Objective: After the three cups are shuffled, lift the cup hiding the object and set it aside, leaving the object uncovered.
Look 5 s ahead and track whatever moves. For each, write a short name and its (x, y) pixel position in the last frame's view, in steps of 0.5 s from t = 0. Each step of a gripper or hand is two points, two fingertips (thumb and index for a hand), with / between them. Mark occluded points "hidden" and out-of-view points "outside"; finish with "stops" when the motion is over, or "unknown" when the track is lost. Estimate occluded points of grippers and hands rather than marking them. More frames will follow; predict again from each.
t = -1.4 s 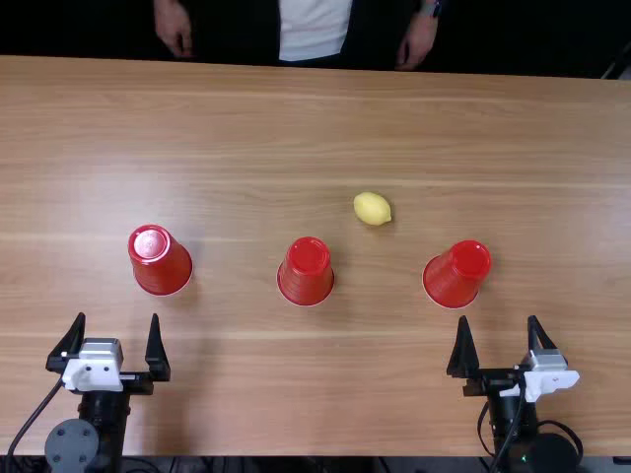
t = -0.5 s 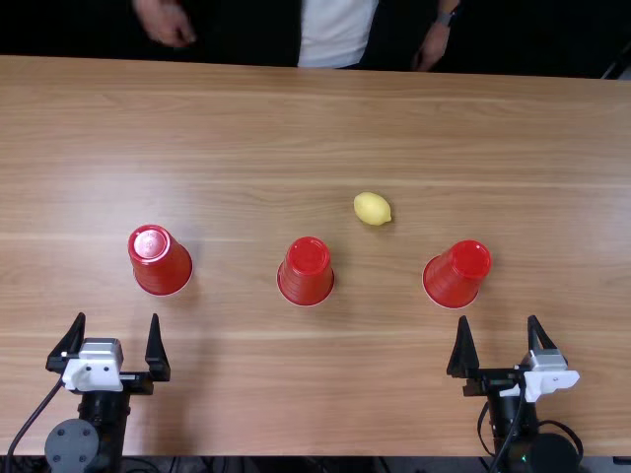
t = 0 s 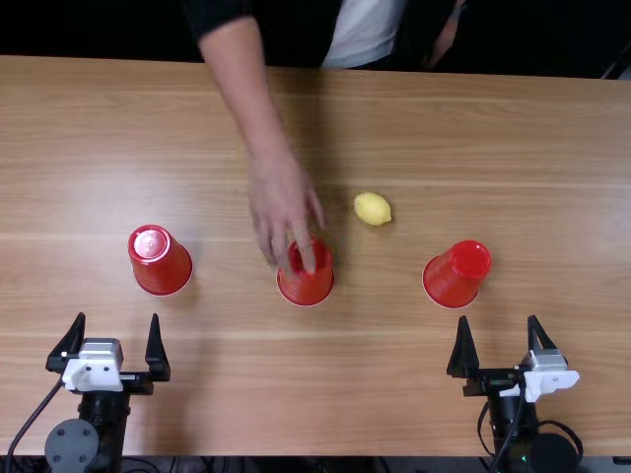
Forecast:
red plastic cup: (160, 260) (160, 260) (160, 260) (160, 260) (160, 260) (174, 274) (189, 288) (204, 301) (238, 292) (271, 282) (300, 274)
red plastic cup: (306, 272) (303, 272) (301, 272) (299, 272) (299, 273) (287, 263) (276, 253) (263, 245) (227, 250) (192, 255) (161, 259)
hand on the left: (322, 226)/(312, 271) (301, 232)/(299, 273) (280, 238)/(287, 274) (262, 236)/(275, 266) (280, 104)/(262, 110) (237, 154)/(235, 170) (193, 203)/(208, 230) (156, 247)/(185, 283) (198, 212)/(218, 246) (240, 178)/(252, 209) (273, 173)/(284, 203)
hand on the right: (432, 61)/(429, 68) (433, 60)/(429, 67) (433, 58)/(430, 65) (434, 57)/(430, 64) (437, 58)/(431, 65) (380, 107)/(375, 120) (324, 156)/(319, 176) (274, 201)/(271, 227) (317, 184)/(323, 213) (361, 167)/(375, 199) (411, 173)/(434, 208)

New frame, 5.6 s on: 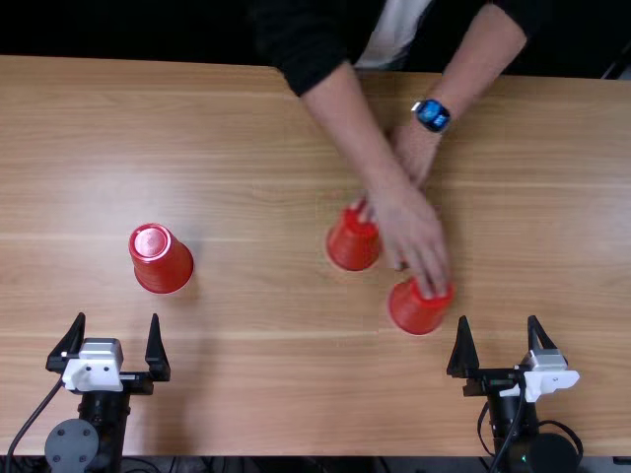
red plastic cup: (420, 301) (456, 267) stops
red plastic cup: (355, 236) (318, 272) stops
hand on the left: (397, 267)/(428, 297) (434, 225)/(469, 252) (324, 63)/(320, 78) (228, 35)/(223, 42) outside (245, 8)/(236, 9) (265, 5)/(255, 6) (240, 13)/(229, 15) (235, 13)/(225, 14) stops
hand on the right: (375, 192)/(355, 208) (327, 194)/(320, 224) (436, 71)/(436, 83) (469, 38)/(469, 46) (448, 40)/(447, 48) (454, 46)/(450, 53) (477, 48)/(474, 56) (450, 45)/(446, 54) (445, 44)/(442, 53) (440, 44)/(438, 52) (440, 46)/(438, 54)
robot's left gripper: (87, 313)/(156, 314) (87, 313)/(156, 314) (87, 313)/(156, 314) (87, 313)/(156, 314) (88, 313)/(157, 315) (73, 305)/(148, 307) (52, 293)/(135, 295) (45, 290)/(130, 290) (59, 284)/(139, 284) (79, 244)/(152, 244) (105, 239)/(171, 241)
robot's right gripper: (464, 316)/(530, 314) (464, 316)/(530, 314) (464, 316)/(530, 314) (464, 316)/(530, 314) (464, 316)/(530, 314) (491, 303)/(567, 302) (498, 281)/(577, 278) (493, 273)/(568, 270) (486, 282)/(559, 279) stops

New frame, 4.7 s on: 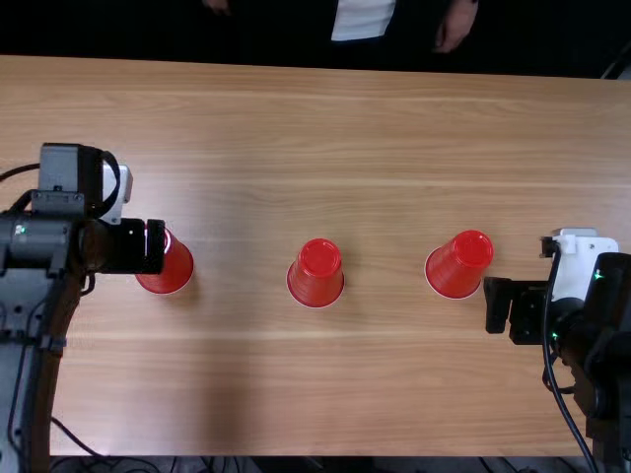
red plastic cup: (161, 259) (161, 259) (161, 259) (146, 254) (121, 244) (96, 235) (85, 241) (81, 254) (77, 268) stops
hand on the left: (229, 13)/(219, 14) (231, 14)/(221, 15) (234, 15)/(224, 17) (235, 16)/(225, 18) (236, 16)/(226, 18) (236, 16)/(227, 18) (235, 17)/(226, 19) (234, 19)/(224, 20) (232, 20)/(222, 21) (225, 21)/(215, 22) (211, 17)/(202, 18)
robot's left gripper: (86, 245)/(156, 246) (110, 242)/(175, 244) (120, 244)/(182, 246) (134, 246)/(177, 248) (131, 245)/(170, 246) (76, 223)/(120, 217) (39, 235)/(83, 225) (43, 253)/(83, 244) (39, 264)/(91, 252) (15, 254)/(80, 236) (13, 275)/(92, 256)

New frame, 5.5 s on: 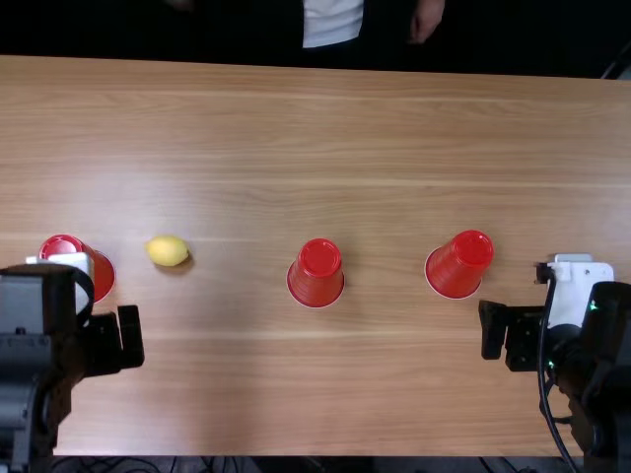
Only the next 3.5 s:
hand on the left: (192, 9)/(183, 11) (188, 12)/(180, 15) (213, 20)/(204, 23) (230, 26)/(222, 30) (234, 32)/(227, 37) (238, 37)/(233, 44) (212, 45)/(204, 52) (184, 51)/(170, 58)
hand on the right: (412, 34)/(412, 42) (409, 31)/(409, 39) (431, 41)/(429, 49) (446, 51)/(443, 59) (450, 56)/(446, 64) (454, 62)/(450, 70) (433, 62)/(430, 71) (399, 62)/(400, 70)
robot's left gripper: (49, 329)/(128, 318) (59, 352)/(135, 342) (72, 375)/(142, 365) (73, 372)/(142, 363) (69, 318)/(139, 312) (79, 315)/(147, 311) stops
robot's right gripper: (480, 302)/(553, 298) (476, 340)/(548, 335) (470, 381)/(541, 376) (472, 381)/(544, 377) (488, 327)/(568, 324) (466, 315)/(536, 312) stops

